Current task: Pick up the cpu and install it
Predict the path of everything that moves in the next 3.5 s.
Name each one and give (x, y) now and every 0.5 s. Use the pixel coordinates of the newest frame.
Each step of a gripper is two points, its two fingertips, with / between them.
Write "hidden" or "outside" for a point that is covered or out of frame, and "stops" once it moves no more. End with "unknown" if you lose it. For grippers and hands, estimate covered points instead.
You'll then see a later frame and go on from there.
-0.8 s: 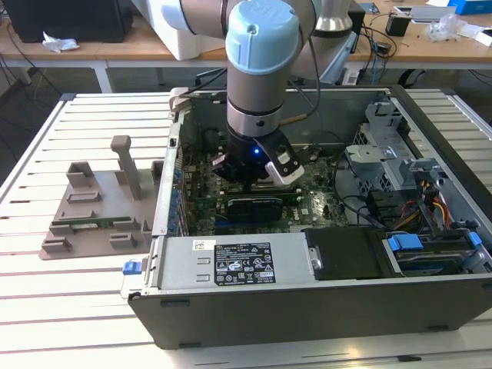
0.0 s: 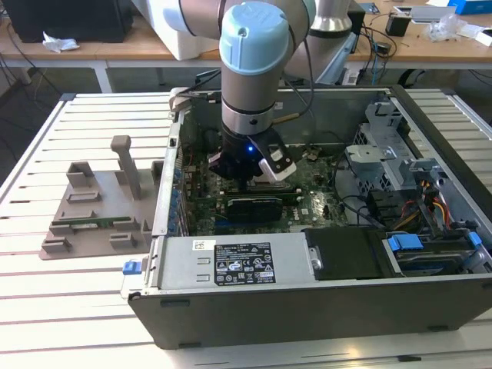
gripper: (241, 187)/(241, 187) (242, 185)/(241, 185) (248, 178)/(248, 178) (260, 176)/(259, 176) (265, 175)/(265, 175) (267, 174)/(267, 174) (268, 163)/(268, 163) (270, 150)/(269, 150)

